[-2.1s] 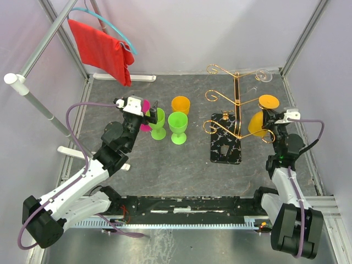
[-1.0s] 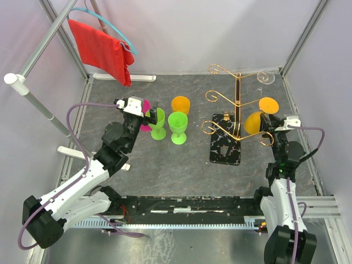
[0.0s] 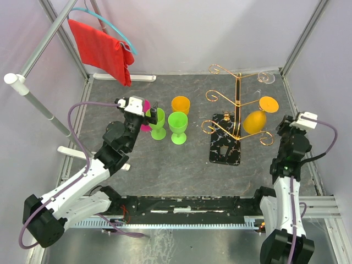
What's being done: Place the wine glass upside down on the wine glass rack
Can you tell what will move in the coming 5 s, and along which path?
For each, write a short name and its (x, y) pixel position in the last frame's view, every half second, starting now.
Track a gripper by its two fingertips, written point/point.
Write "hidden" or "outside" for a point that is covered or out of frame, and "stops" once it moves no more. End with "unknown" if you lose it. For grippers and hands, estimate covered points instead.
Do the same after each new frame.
orange wine glass: (180, 109) (180, 109) (180, 109) (180, 109) (180, 109) (179, 105) (169, 85) (161, 71) (165, 77) (164, 79) (164, 82)
robot's left gripper: (135, 95)/(157, 101) (134, 84)/(157, 90) (142, 92)/(160, 100) (158, 87)/(175, 96) (168, 97)/(179, 103) (176, 98)/(176, 98) (149, 68)/(149, 68) (148, 63)/(148, 63) (150, 68)/(150, 68) (150, 70)/(150, 70) (143, 71)/(159, 78)
robot's right gripper: (286, 115)/(296, 118) (305, 99)/(315, 102) (277, 84)/(292, 86) (246, 82)/(257, 83) (239, 87)/(251, 87) (239, 88)/(250, 88) (223, 83)/(233, 82) (202, 75)/(212, 72) (191, 80)/(200, 76) (184, 80)/(189, 78) (185, 77)/(185, 77)

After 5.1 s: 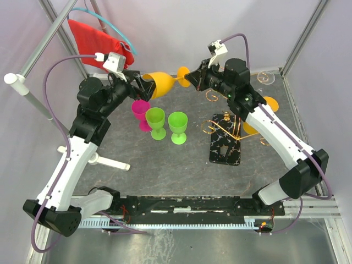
orange wine glass: (164, 83) (180, 78) (178, 97) (165, 103) (162, 103) (162, 104) (164, 101) (171, 91) (181, 81) (198, 87) (207, 87)
robot's left gripper: (141, 72)/(159, 80) (130, 88)/(149, 95) (153, 76)/(168, 87) (164, 79)/(174, 91) (167, 85)/(173, 92) (171, 89)/(172, 90) (170, 88)/(172, 89) (174, 75)/(175, 76) (184, 69)/(185, 70) (202, 77)/(203, 78) (213, 77)/(214, 78)
robot's right gripper: (186, 76)/(186, 76) (204, 61)/(204, 61) (196, 74)/(196, 74) (179, 80)/(179, 80) (173, 81)/(173, 81) (173, 82)/(173, 82) (175, 84)/(178, 76) (206, 82)/(220, 69) (235, 97)/(254, 88) (243, 108)/(261, 100) (247, 112)/(266, 104)

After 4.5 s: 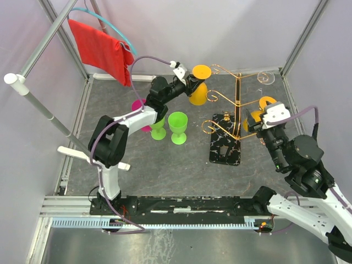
orange wine glass: (199, 87) (208, 87) (215, 87) (216, 85) (213, 83) (207, 84) (210, 86) (214, 86) stops
robot's left gripper: (203, 77)/(204, 78) (214, 77)/(215, 78) (220, 79)/(221, 81) (222, 76)/(223, 77) (219, 72)/(220, 74) (210, 73)/(212, 74) (216, 76)/(217, 78) (206, 80)/(215, 91) (191, 75)/(204, 87) (159, 70)/(176, 79) (129, 83)/(150, 88)
robot's right gripper: (245, 108)/(263, 101) (247, 112)/(266, 104) (248, 112)/(267, 105) (248, 113)/(267, 105) (246, 113)/(265, 105) (244, 114)/(263, 106) (243, 115)/(262, 107) (239, 115)/(260, 106) (228, 115)/(248, 105) (202, 112)/(218, 100) (177, 106)/(191, 93)

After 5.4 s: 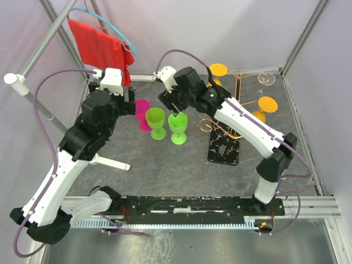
green wine glass: (178, 127) (178, 127) (178, 127) (178, 127) (177, 124) (184, 99) (179, 94) (167, 97) (160, 102) (156, 108) (157, 107)
robot's left gripper: (109, 93)/(132, 95) (102, 99)/(126, 101) (103, 101)/(127, 104) (104, 102)/(128, 105) (104, 102)/(128, 104) (119, 99)/(140, 93) (144, 107)/(151, 92) (152, 109)/(149, 95) (148, 105)/(144, 95) (148, 100)/(147, 97) (149, 95)/(149, 95)
robot's right gripper: (170, 107)/(181, 95) (174, 112)/(182, 100) (178, 114)/(184, 104) (178, 118)/(182, 111) (182, 114)/(182, 114) (192, 87)/(192, 87) (193, 85)/(193, 85) (179, 89)/(179, 89) (169, 96)/(169, 96) (167, 102)/(167, 102) (169, 103)/(170, 102)

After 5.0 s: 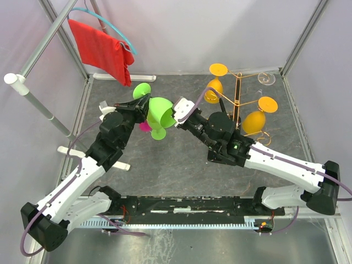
green wine glass: (157, 107) (157, 91) (157, 93) (176, 108) (194, 115) (206, 115) (213, 109) (209, 106) (208, 109) (212, 111) (211, 111)
robot's left gripper: (149, 95)/(149, 95) (142, 73)/(142, 73) (152, 73)/(152, 73) (184, 99)/(184, 99) (202, 106)/(202, 106) (214, 107)/(214, 107) (220, 100)/(220, 100) (213, 94)/(213, 94) (209, 97)/(209, 97) (212, 99)/(220, 105) (198, 103)/(213, 114)
robot's right gripper: (169, 104)/(171, 102) (181, 116)/(194, 102) (217, 105)/(238, 95) (247, 114)/(271, 107) (256, 118)/(279, 112) (257, 121)/(280, 114) stops

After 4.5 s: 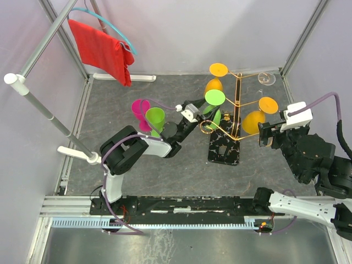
green wine glass: (157, 123) (157, 123) (157, 123) (157, 123) (157, 123) (157, 123) (156, 123) (160, 120) (174, 105) (177, 96) (166, 104)
robot's left gripper: (210, 97)/(220, 106) (197, 103)/(212, 114) (169, 100)/(188, 110) (135, 107)/(157, 114) (118, 104)/(142, 108) (118, 109)/(142, 113) (116, 109)/(140, 113) (119, 109)/(143, 112) (130, 104)/(152, 102) (140, 112)/(143, 98) (154, 111)/(148, 97)
robot's right gripper: (258, 122)/(282, 115) (255, 122)/(280, 115) (226, 120)/(248, 108) (179, 111)/(198, 95) (157, 107)/(172, 94) (154, 113)/(166, 103) (156, 114)/(163, 108) (162, 111)/(162, 111) (182, 90)/(182, 90) (194, 89)/(194, 89) (179, 96)/(179, 96)

